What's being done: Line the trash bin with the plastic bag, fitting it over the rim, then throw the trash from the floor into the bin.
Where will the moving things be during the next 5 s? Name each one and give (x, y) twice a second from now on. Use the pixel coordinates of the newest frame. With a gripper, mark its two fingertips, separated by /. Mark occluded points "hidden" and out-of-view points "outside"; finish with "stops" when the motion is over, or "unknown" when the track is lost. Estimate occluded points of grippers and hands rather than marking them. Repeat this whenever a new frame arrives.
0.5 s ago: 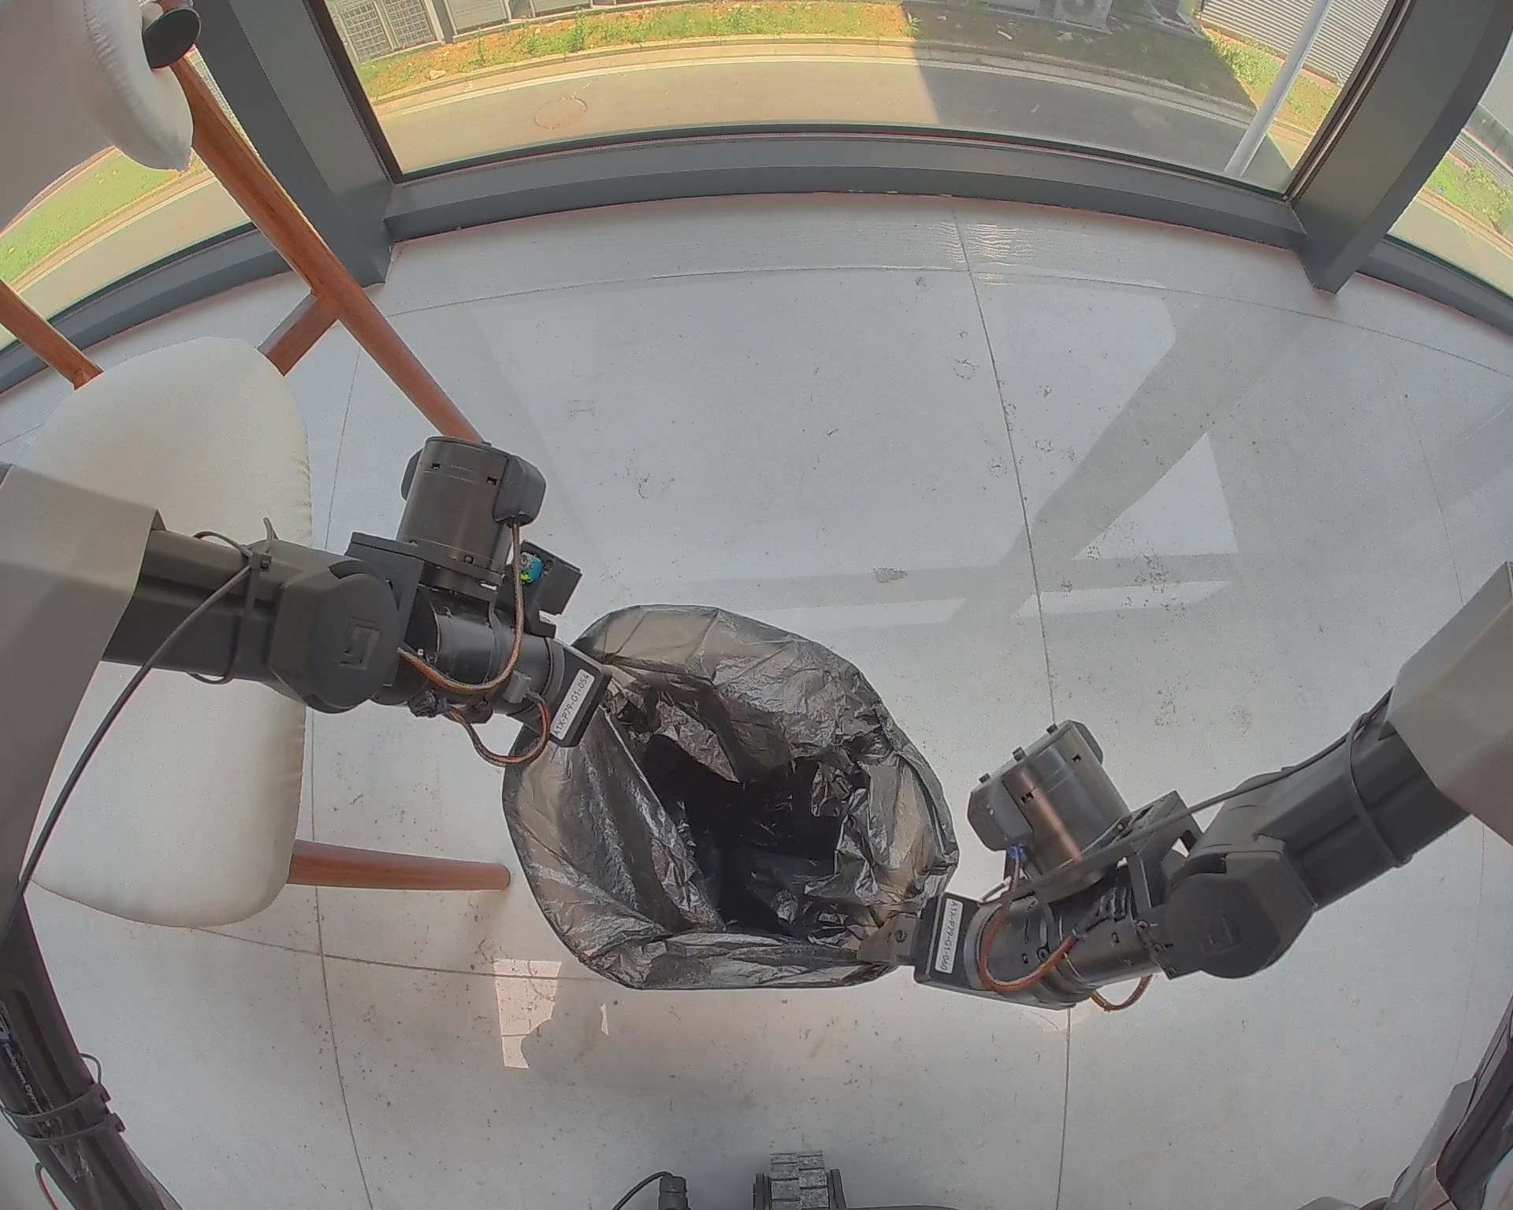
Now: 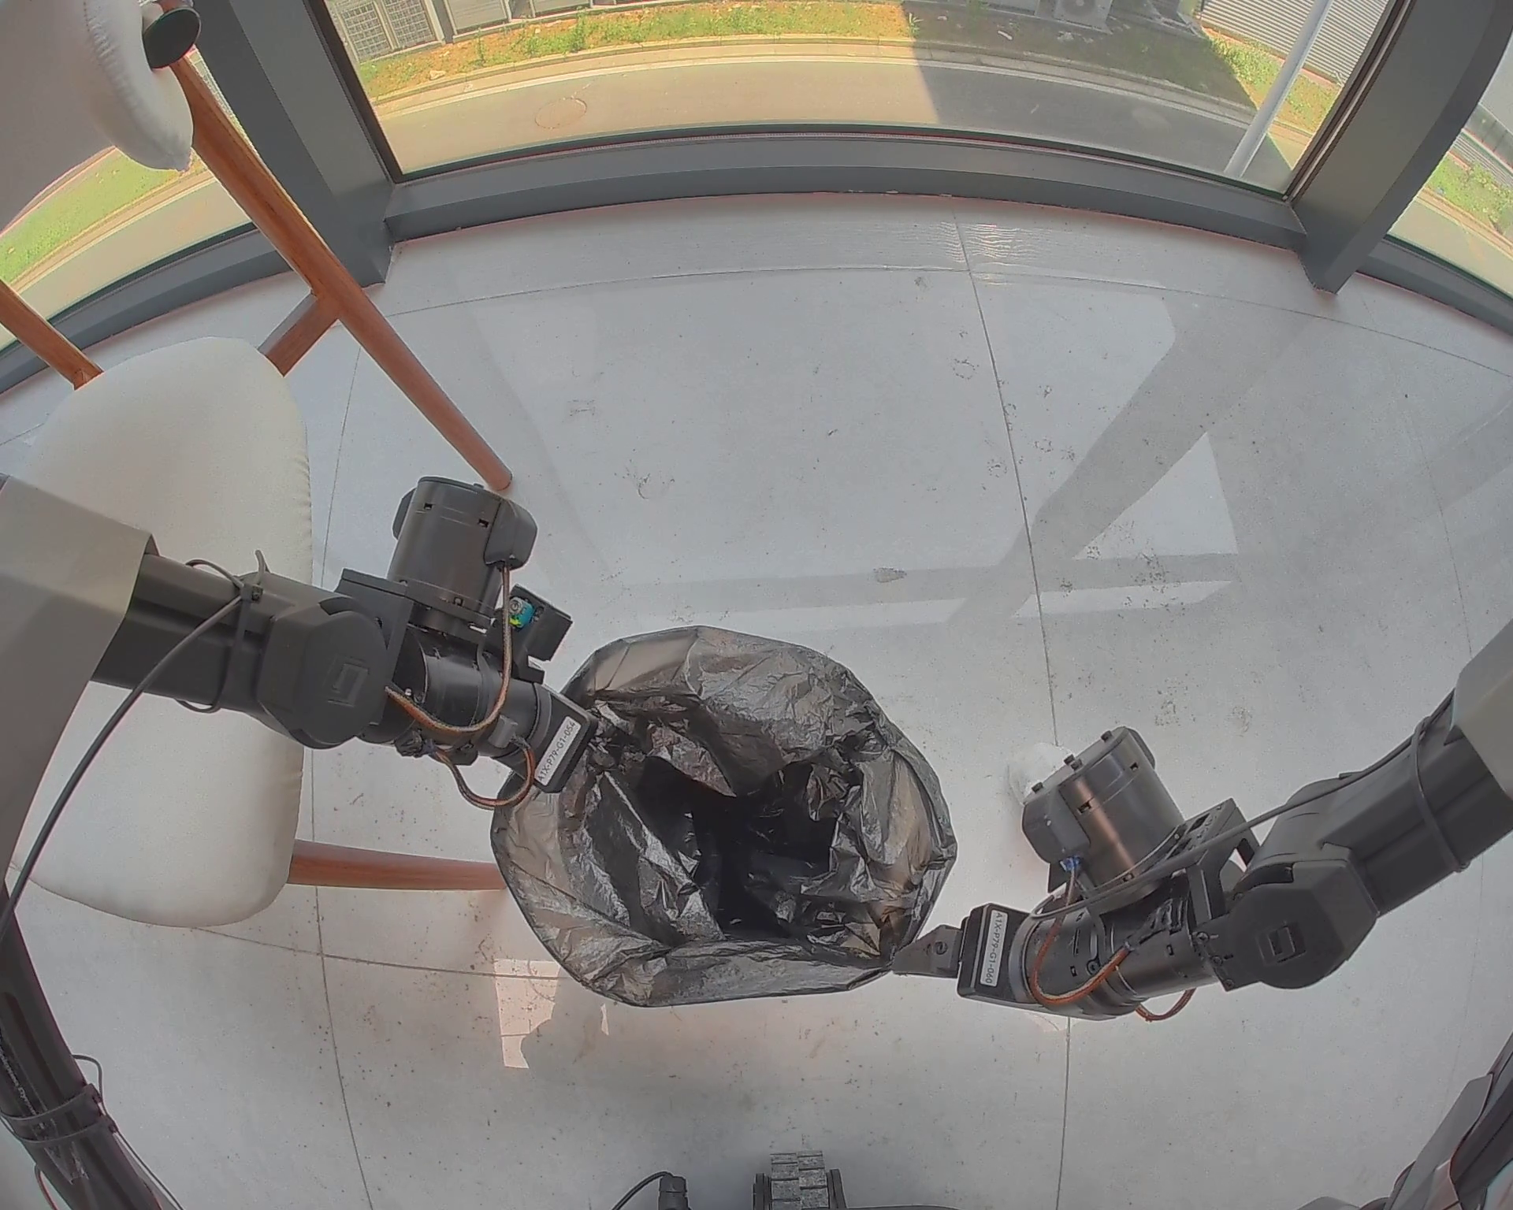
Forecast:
black plastic bag: (721, 818) (731, 820) (741, 821) (752, 819) (765, 811) (769, 810) (767, 812) (766, 814) (765, 816) (757, 820) (752, 822)
robot's left gripper: (550, 715)/(566, 726) (499, 667)/(610, 742) (546, 750)/(663, 844) (625, 819)/(737, 921) (703, 898)/(811, 1002) (746, 882)/(879, 941) (783, 851)/(920, 885) (793, 870)/(928, 897) (824, 917)/(963, 945) (828, 1020)/(969, 1055) (828, 1021)/(971, 1052)
robot's right gripper: (901, 972)/(1022, 998) (919, 972)/(1040, 998) (856, 895)/(975, 929) (897, 974)/(1013, 985) (929, 899)/(1037, 925) (944, 890)/(1052, 921) (920, 917)/(1032, 941) (1013, 770)/(1102, 824) (1100, 740)/(1177, 784) (1083, 775)/(1159, 804) (1057, 789)/(1138, 792)

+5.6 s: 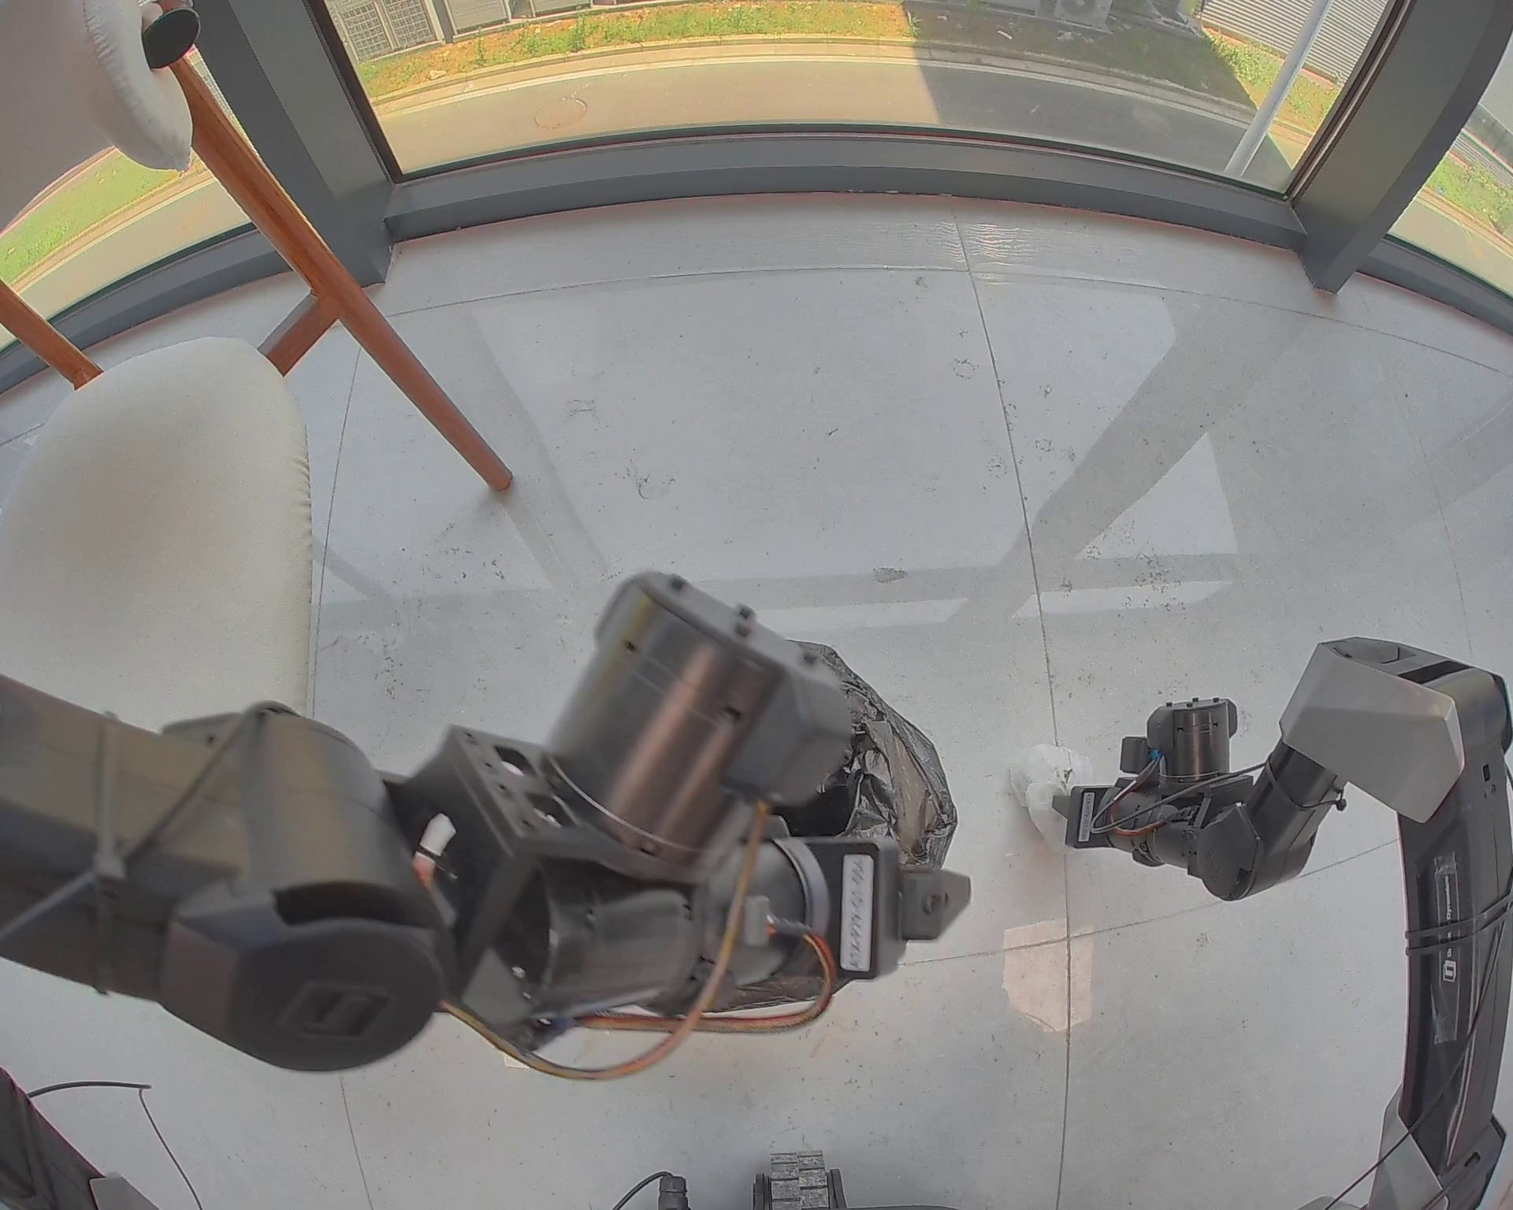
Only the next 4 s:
crumpled white paper: (1054, 796) (1073, 775) (931, 802) (790, 829) (752, 843) stops
robot's left gripper: (773, 892)/(954, 894) (625, 729)/(801, 702) (521, 683)/(690, 657) (428, 611)/(582, 577) (384, 586)/(532, 541) (176, 619)/(285, 554) (42, 860)/(120, 818) (62, 1041)/(141, 1052) (108, 1053)/(223, 1134)
robot's right gripper: (1058, 808)/(1084, 807) (1082, 793)/(1087, 793) (977, 771)/(983, 771) (827, 849)/(835, 848) (856, 774)/(967, 780) (1265, 648)/(1328, 695) (1419, 869)/(1480, 857) (1423, 1004)/(1502, 956) (1428, 1009)/(1508, 959)

